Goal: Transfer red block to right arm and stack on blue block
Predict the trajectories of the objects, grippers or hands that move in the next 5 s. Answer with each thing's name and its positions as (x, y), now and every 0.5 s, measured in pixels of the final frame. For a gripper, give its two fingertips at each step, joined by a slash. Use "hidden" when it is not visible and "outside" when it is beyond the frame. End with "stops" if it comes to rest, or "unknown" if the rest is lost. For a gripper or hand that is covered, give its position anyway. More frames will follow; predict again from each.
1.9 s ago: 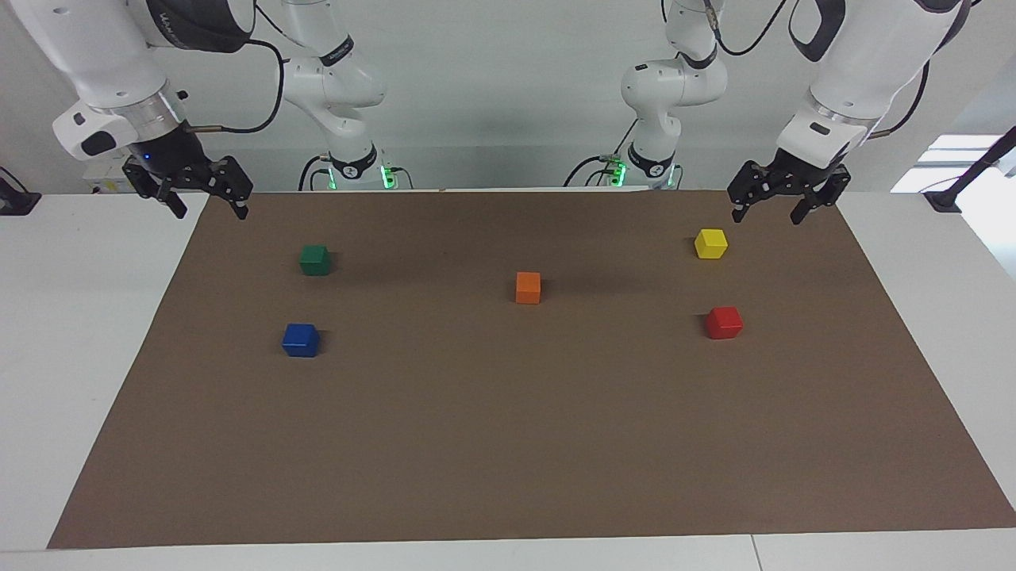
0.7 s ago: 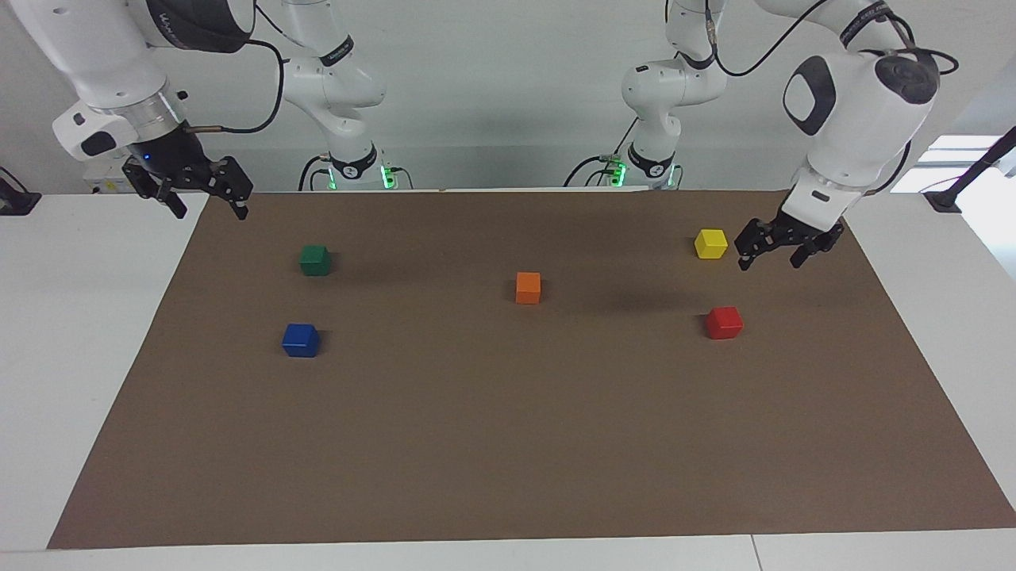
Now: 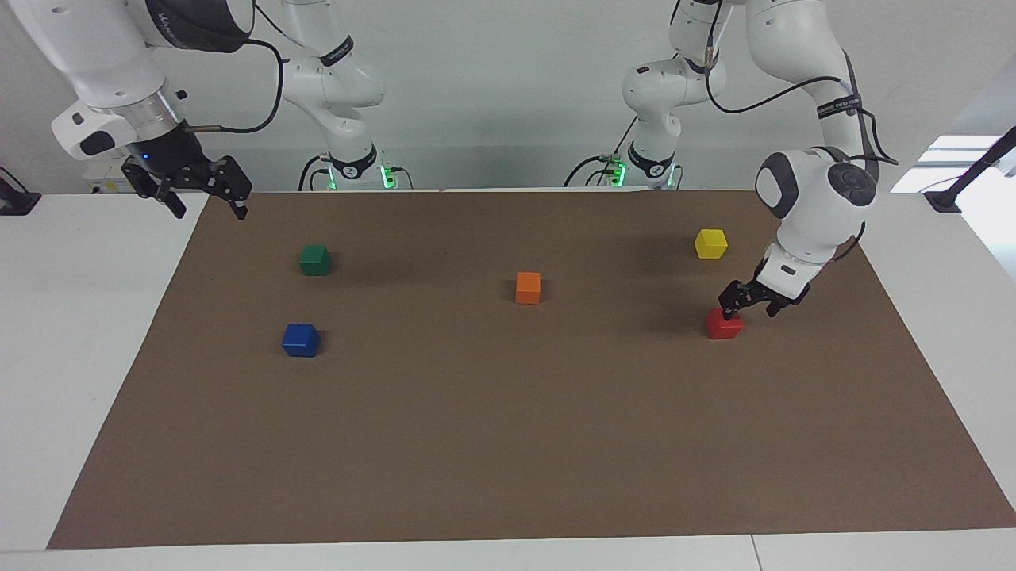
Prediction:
red block: (724, 322) (724, 322) (724, 322) (723, 303) (651, 240) (537, 183) (487, 178) (473, 191) (468, 195) stops
robot's left gripper: (728, 318)/(769, 314) (707, 324)/(747, 322) (702, 327)/(737, 326) (712, 319)/(730, 311) (646, 246)/(657, 231) (520, 184)/(530, 166) (481, 194)/(481, 172) (470, 209)/(465, 187) (460, 211)/(455, 189) stops
robot's right gripper: (183, 213)/(240, 214) (190, 220)/(246, 219) (252, 254)/(290, 233) (337, 287)/(344, 250) (404, 256)/(388, 213) (441, 228)/(410, 192) (469, 217)/(438, 188) (478, 213)/(448, 187) (479, 213)/(449, 186) (480, 211)/(452, 186) (481, 208)/(463, 192)

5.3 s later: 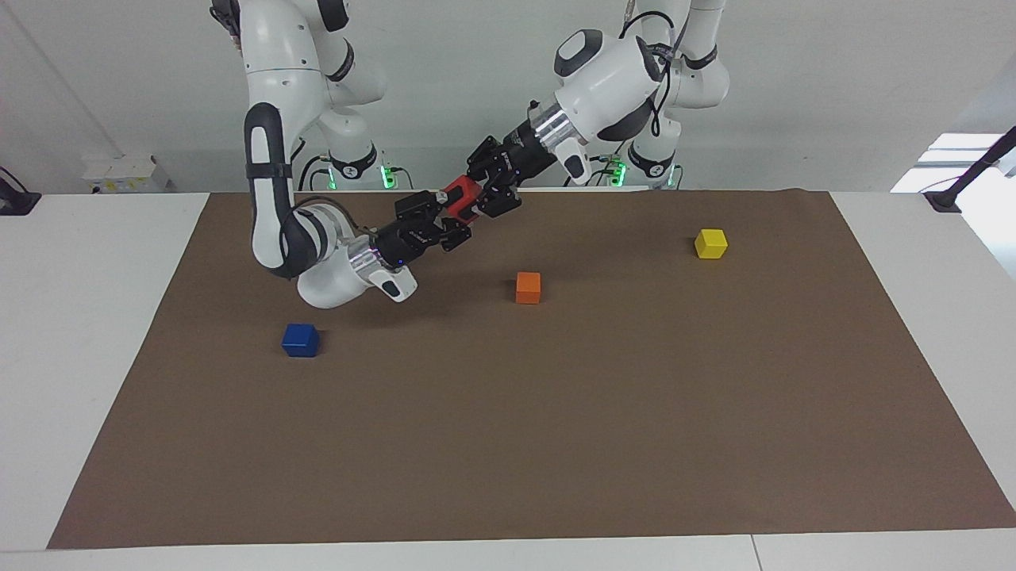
red block: (463, 198) (465, 204) (462, 209) (458, 213) (447, 222) (400, 236) (320, 253) (260, 250) (242, 256) (251, 285) (263, 311)
robot's left gripper: (461, 215)/(455, 192) (478, 223)/(465, 184) (579, 249)/(561, 212) (666, 287)/(654, 258) (707, 299)/(717, 273) (736, 278)/(772, 257) (725, 265)/(773, 251) (695, 236)/(744, 226) (700, 233)/(749, 226) (694, 239)/(743, 236) (694, 235)/(743, 232)
robot's right gripper: (481, 208)/(463, 192) (481, 212)/(464, 196) (481, 212)/(464, 196) (476, 223)/(460, 206) (464, 231)/(455, 212) (406, 255)/(409, 238) (314, 267)/(333, 259) (237, 255)/(267, 257) (227, 260)/(259, 263) (243, 292)/(273, 296) (248, 318)/(277, 322)

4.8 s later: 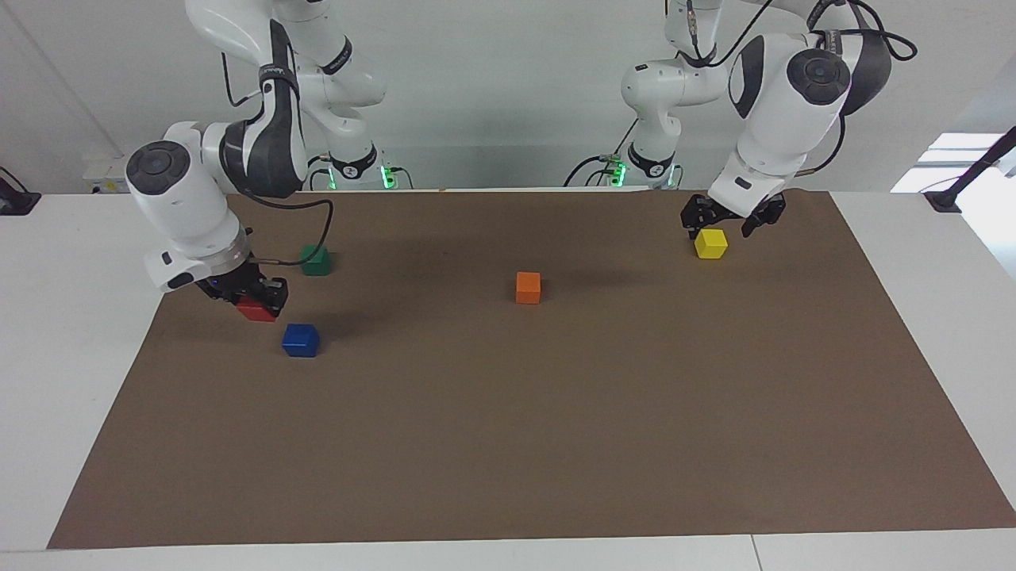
red block: (257, 303) (271, 322) (281, 325) (288, 325) stops
robot's right gripper: (245, 307)/(274, 311) (257, 327)/(285, 332) (269, 330)/(296, 335) (277, 331)/(304, 334) (277, 331)/(304, 335) (277, 332)/(304, 336) (277, 334)/(304, 337) (276, 333)/(305, 337) (269, 329)/(314, 335) (245, 317)/(293, 324) (235, 253)/(287, 258)

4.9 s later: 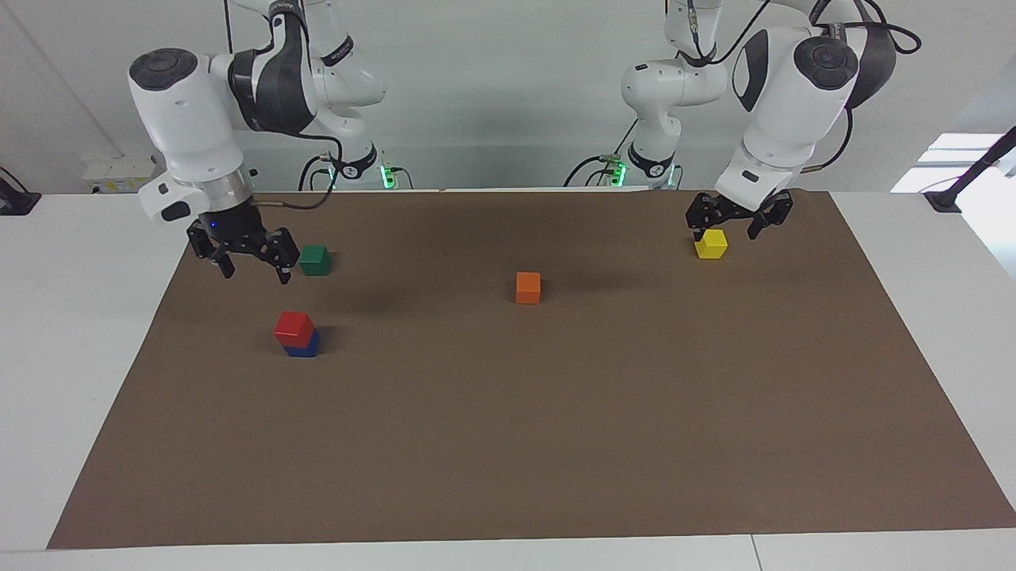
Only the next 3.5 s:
robot's right gripper: (232, 274)/(284, 280) (225, 195)/(279, 198) (213, 185)/(268, 188) (197, 195)/(253, 201) (193, 200)/(247, 206) stops

